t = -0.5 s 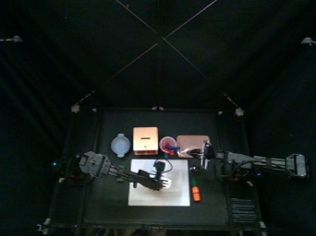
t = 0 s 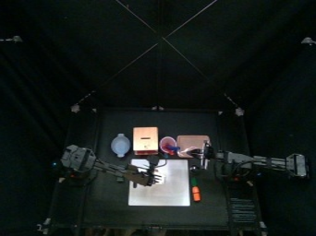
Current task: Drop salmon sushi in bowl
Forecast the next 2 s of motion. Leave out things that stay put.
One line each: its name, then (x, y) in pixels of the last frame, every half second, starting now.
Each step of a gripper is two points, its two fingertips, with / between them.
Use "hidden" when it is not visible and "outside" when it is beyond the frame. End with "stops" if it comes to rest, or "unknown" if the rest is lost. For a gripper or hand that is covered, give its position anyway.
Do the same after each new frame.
salmon sushi: (159, 178) (141, 165) (119, 149) (112, 145) (115, 144)
left gripper: (161, 176)/(159, 182) (145, 164)/(143, 170) (123, 147)/(123, 153) (116, 143)/(116, 148) (119, 142)/(119, 148)

